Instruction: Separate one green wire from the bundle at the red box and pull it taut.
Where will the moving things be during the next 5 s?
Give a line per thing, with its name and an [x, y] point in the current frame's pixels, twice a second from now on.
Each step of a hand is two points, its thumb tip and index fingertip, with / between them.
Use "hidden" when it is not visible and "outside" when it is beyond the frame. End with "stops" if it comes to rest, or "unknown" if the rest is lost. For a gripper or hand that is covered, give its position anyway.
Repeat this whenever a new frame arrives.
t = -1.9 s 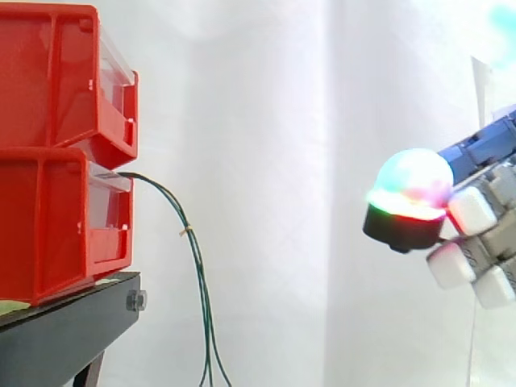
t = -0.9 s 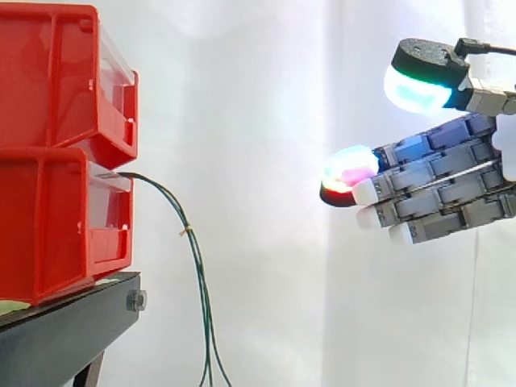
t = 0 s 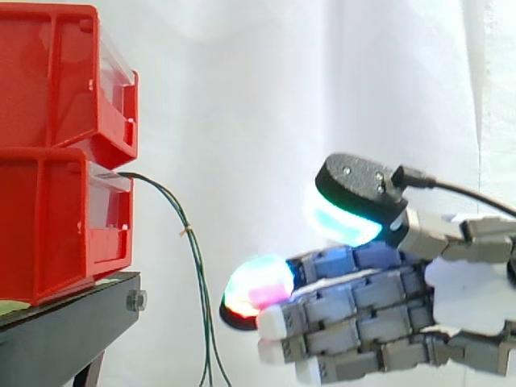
green wire: [198, 256] [195, 256] [185, 256] [185, 256] [188, 256] [189, 256] [185, 256] [183, 256] [188, 257] [199, 260] [219, 266]
green wire: [196, 257] [192, 257] [177, 257] [177, 257] [181, 256] [183, 256] [181, 257] [179, 257] [184, 257] [195, 256] [201, 252]
green wire: [199, 258] [195, 258] [184, 258] [184, 258] [187, 258] [189, 258] [185, 258] [183, 258] [188, 259] [199, 262] [218, 266]
yellow tie: [186, 231] [184, 231] [177, 231] [177, 231] [179, 232] [180, 232] [177, 232] [175, 230] [176, 222] [180, 214] [182, 210]
five-fingered robot hand: [318, 208]/[237, 290] [255, 288]/[176, 366] [222, 253]/[136, 344] [222, 232]/[136, 332] [229, 222]/[144, 328] [231, 222]/[148, 328] [211, 259]/[134, 345] [196, 289]/[123, 360] [199, 277]/[122, 356] [204, 257]/[127, 356] [219, 241]/[148, 354]

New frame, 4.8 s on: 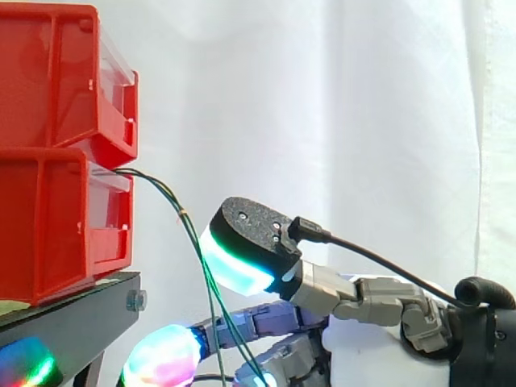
green wire: [204, 263] [241, 270] [279, 277] [180, 265] [161, 261] [163, 261] [174, 263] [160, 262] stops
green wire: [200, 255] [204, 249] [207, 242] [161, 258] [158, 261] [160, 261] [171, 261] [157, 261] stops
green wire: [204, 264] [238, 269] [272, 274] [178, 265] [161, 262] [164, 262] [174, 264] [160, 263] stops
yellow tie: [182, 214] [183, 204] [184, 193] [158, 234] [158, 239] [159, 237] [165, 230] [156, 232] [155, 233] [152, 234] [153, 229]
five-fingered robot hand: [206, 252]/[135, 363] [237, 226]/[167, 340] [267, 200]/[198, 317] [267, 159]/[188, 278] [261, 185]/[180, 303] [228, 239]/[142, 355] [217, 254]/[130, 370] [210, 259]/[127, 379] [222, 265]/[134, 374] [225, 290]/[135, 385] [228, 299]/[130, 385]

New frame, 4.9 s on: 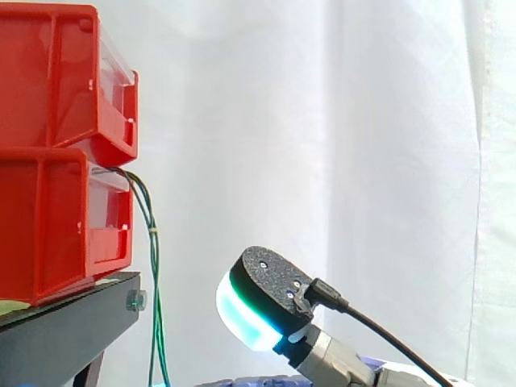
green wire: [157, 261] [161, 263] [197, 268] [241, 275] [280, 262] [311, 247] [317, 239] [324, 237] [330, 242] [337, 209] [340, 192]
green wire: [154, 261] [158, 261] [173, 256] [191, 250] [209, 234] [224, 217] [232, 210] [241, 209] [251, 216] [258, 189] [259, 175]
green wire: [156, 262] [160, 264] [194, 272] [236, 281] [274, 264] [303, 242] [303, 229] [306, 224] [313, 229] [321, 198] [323, 181]
yellow tie: [153, 231] [154, 221] [163, 212] [174, 202] [186, 189] [198, 178] [207, 171] [217, 174] [230, 188] [228, 152] [226, 134]
five-fingered robot hand: [227, 303]/[132, 385] [231, 284]/[119, 385] [231, 247]/[126, 363] [229, 204]/[138, 333] [227, 171]/[158, 285] [223, 146]/[175, 237] [212, 141]/[173, 211] [212, 147]/[181, 204] [232, 168]/[206, 224] [231, 132]/[207, 176] [230, 114]/[207, 152]

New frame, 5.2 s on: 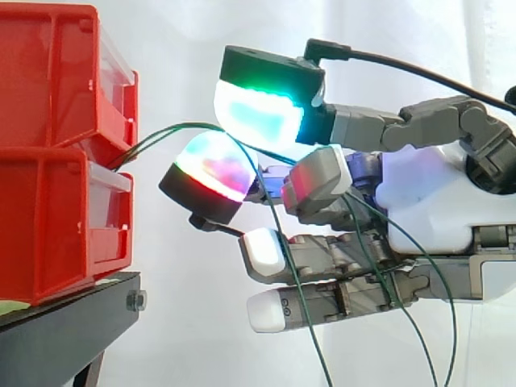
green wire: [340, 189] [319, 191] [284, 198] [283, 206] [282, 213] [284, 225] [282, 225] [284, 221] [283, 223] [282, 225] [288, 223]
green wire: [258, 174] [260, 180] [240, 185] [243, 189] [246, 192] [252, 197] [255, 199] [262, 200] [262, 204] [258, 204] [259, 207]
green wire: [322, 180] [308, 181] [277, 191] [275, 202] [272, 213] [274, 217] [274, 216] [275, 212] [276, 215] [274, 216] [280, 214]
yellow tie: [226, 132] [234, 143] [231, 143] [238, 155] [246, 167] hidden [256, 189] [260, 192] [263, 198] [263, 203] [268, 203]
five-fingered robot hand: [229, 113]/[206, 151] [234, 99]/[208, 160] [230, 129]/[210, 160] [237, 131]/[216, 171] [244, 133]/[221, 182] [247, 175]/[225, 190] [252, 168]/[228, 197] [256, 165]/[235, 202] [257, 180]/[240, 203] stops

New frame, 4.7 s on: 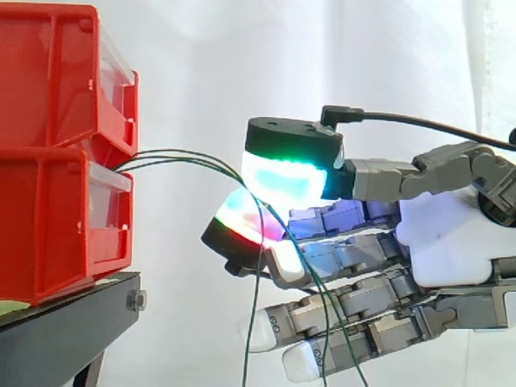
green wire: [282, 225] [292, 222] [292, 222] [291, 222] [283, 226] [291, 221] [313, 210] [307, 212] [302, 215] [285, 218] [297, 208]
green wire: [258, 203] [260, 209] [260, 205] [259, 205] [256, 211] [270, 211] [298, 204] [294, 213] [291, 221] [280, 219] [278, 213]
green wire: [273, 214] [285, 214] [284, 212] [283, 212] [276, 219] [282, 213] [300, 195] [257, 216] [213, 236] [166, 262] [156, 267]
yellow tie: [263, 203] [272, 203] [273, 203] [274, 204] hidden hidden [310, 185] [267, 220] [223, 254] [180, 302] [171, 324]
five-fingered robot hand: [257, 183]/[241, 204] [257, 177]/[243, 206] [258, 176]/[250, 208] [258, 178]/[251, 208] [259, 192]/[248, 209] [260, 182]/[248, 208] [260, 151]/[252, 203] [261, 169]/[251, 207] [262, 187]/[249, 211] [262, 184]/[246, 219] [268, 181]/[258, 208]

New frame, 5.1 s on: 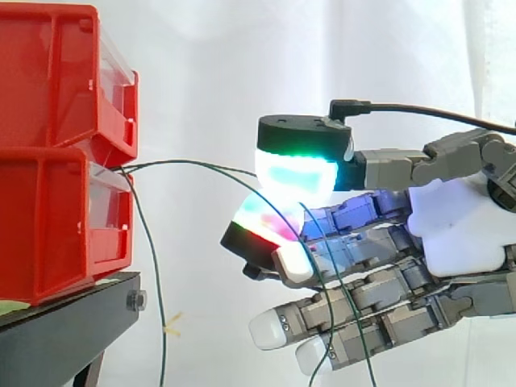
green wire: [302, 205] [303, 198] [309, 194] [314, 190] [319, 184] [323, 175] [326, 168] [327, 204] [324, 181] [325, 176] [326, 172]
green wire: [278, 213] [277, 210] [284, 207] [292, 203] [282, 209] [247, 228] [215, 244] [217, 246] [213, 246] stops
green wire: [156, 267] [152, 272] [156, 269] [160, 267] [157, 267] [142, 270] [134, 273] [137, 273] [126, 273] stops
yellow tie: [171, 327] [171, 346] [177, 347] [183, 348] [177, 351] [152, 359] [138, 361] [145, 364] [126, 365] stops
five-fingered robot hand: [270, 181]/[261, 205] [280, 175]/[260, 193] [280, 169]/[265, 190] [281, 163]/[271, 187] [285, 158]/[279, 183] [294, 154]/[291, 178] [302, 152]/[301, 176] [314, 194]/[312, 217] [308, 163]/[305, 191] [313, 154]/[310, 189] [318, 147]/[315, 186]

